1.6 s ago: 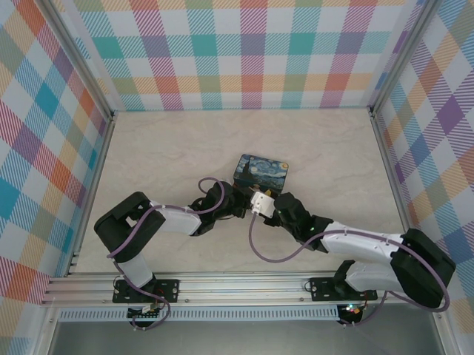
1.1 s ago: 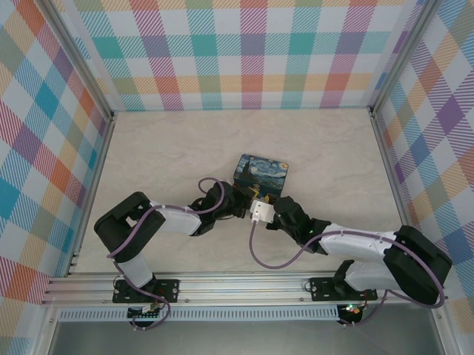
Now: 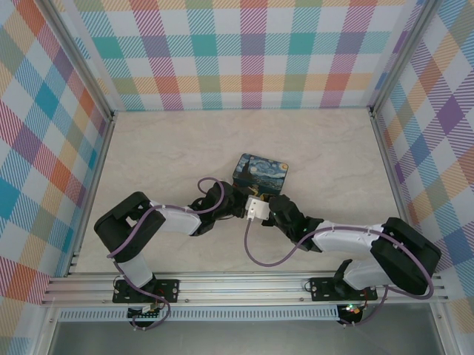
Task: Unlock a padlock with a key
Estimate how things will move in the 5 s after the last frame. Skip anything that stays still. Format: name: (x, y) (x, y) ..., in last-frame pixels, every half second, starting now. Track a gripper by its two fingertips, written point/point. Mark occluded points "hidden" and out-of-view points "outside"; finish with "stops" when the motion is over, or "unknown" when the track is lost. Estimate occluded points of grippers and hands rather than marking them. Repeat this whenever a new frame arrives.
Starry Night tin box: (260, 177) (260, 176) (259, 176) (259, 177) (259, 179) (258, 181) (256, 181) (249, 181) stops
robot's left gripper: (255, 190)/(255, 190) (254, 189)/(254, 189) (254, 189)/(254, 189) (253, 191)/(253, 191) (252, 195)/(252, 195) (242, 204)/(249, 196) (208, 190)/(223, 181) (198, 191)/(215, 183) (193, 182)/(209, 173) (219, 160)/(231, 152) (235, 157)/(247, 150)
robot's right gripper: (264, 195)/(264, 194) (263, 193)/(264, 193) (262, 194)/(262, 194) (258, 199)/(263, 195) (272, 193)/(296, 186) (282, 190)/(302, 195) (272, 172)/(289, 178) (258, 158)/(272, 164) (263, 147)/(279, 151) (266, 201)/(279, 198) (257, 202)/(268, 198)

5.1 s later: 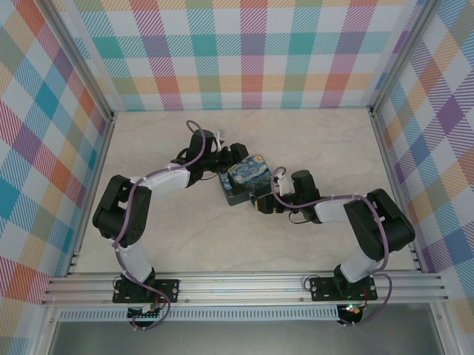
small blue padlock with key: (254, 200) (254, 200) (254, 200) (256, 200) (255, 204) (254, 205) (254, 203) (255, 201) (253, 199) (250, 195) (248, 192)
robot's left gripper: (237, 158)/(248, 152) (237, 161)/(249, 154) (237, 161)/(249, 154) (237, 162)/(249, 155) (223, 163)/(236, 158) (231, 211)/(242, 209) (242, 214)/(256, 212) (244, 204)/(256, 204) (250, 199)/(259, 199) (255, 198)/(256, 198) (246, 189)/(247, 188)
robot's right gripper: (256, 201)/(267, 197) (253, 200)/(261, 197) (256, 201)/(258, 200) (260, 200)/(261, 199) (258, 205)/(259, 205) (256, 208)/(262, 205) (272, 191)/(285, 188) (273, 191)/(286, 187) (274, 191)/(286, 188) (274, 195)/(287, 191) (265, 205)/(278, 192)

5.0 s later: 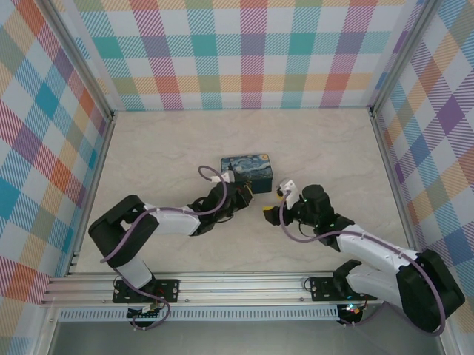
robot's right gripper: (265, 204)/(278, 192) (259, 204)/(267, 191) (253, 195)/(258, 186) (252, 193)/(255, 189) (251, 189)/(252, 187) (251, 189)/(251, 189) (249, 192)/(254, 186) (249, 191)/(254, 186) (250, 188)/(251, 187) stops

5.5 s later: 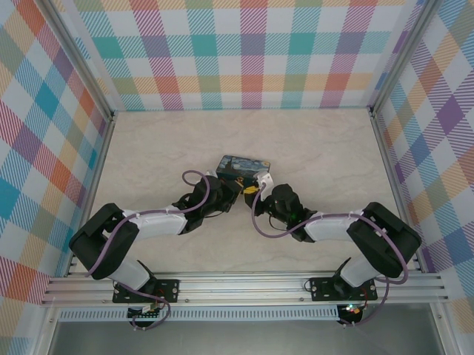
robot's left gripper: (239, 185)/(240, 184) (239, 182)/(239, 181) stops
robot's right gripper: (246, 188)/(249, 187) (250, 193)/(259, 185) (251, 190)/(257, 181) (249, 186)/(251, 183) (245, 182)/(246, 182) (243, 181)/(244, 180) (250, 186)/(254, 179) (246, 189)/(250, 181) (242, 185)/(245, 179) stops

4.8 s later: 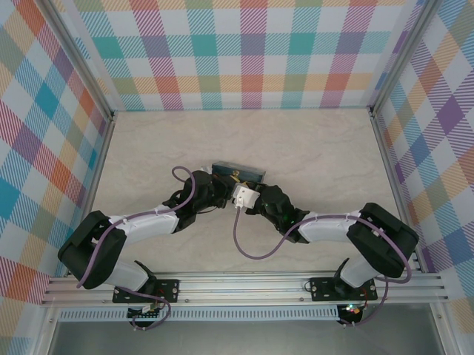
Starry Night tin box: (238, 177) (238, 177) (238, 177) (240, 181) (242, 185) (243, 186) (244, 186) (244, 186) (244, 186) (240, 182) (240, 182)
small blue padlock with key: hidden hidden (237, 186) (237, 195) (237, 203) (237, 207) (237, 207) (237, 206) (237, 206) (239, 206) (242, 206)
robot's left gripper: (236, 180)/(236, 179) (235, 179)/(235, 179) (235, 180)/(235, 179) (236, 184)/(236, 184) (233, 197)/(234, 196) (225, 204)/(234, 198) (199, 194)/(211, 187) (191, 191)/(204, 181) (209, 170)/(223, 162) (214, 175)/(224, 169) (203, 175)/(215, 168)
robot's right gripper: (245, 182)/(245, 182) (242, 182)/(243, 182) (242, 182)/(243, 182) (244, 187)/(251, 182) (270, 183)/(284, 178) (264, 184)/(283, 188) (246, 158)/(262, 162) (254, 154)/(272, 159) (260, 187)/(277, 195) (249, 168)/(265, 174) (265, 165)/(283, 166)

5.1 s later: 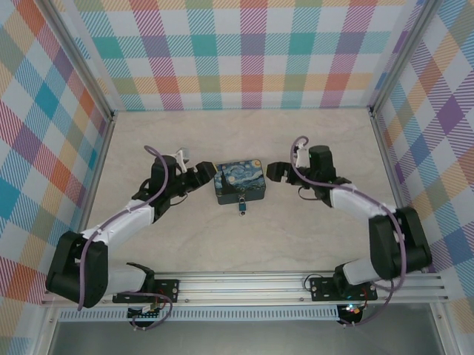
small blue padlock with key: (242, 206) (242, 206) (242, 206) (242, 206) (243, 204) (246, 194) stops
robot's left gripper: (202, 172)/(214, 166) (215, 170)/(226, 164) (223, 172)/(234, 166) (228, 174)/(238, 168) (229, 174)/(241, 168) stops
robot's right gripper: (267, 167)/(285, 168) (249, 208)/(261, 206) (244, 202)/(255, 200) (244, 202)/(253, 200) (249, 198)/(261, 196) (251, 173)/(263, 172) (250, 189)/(259, 189) (244, 187)/(253, 187) (243, 188)/(251, 188) (243, 190)/(249, 190) (247, 195)/(249, 195)

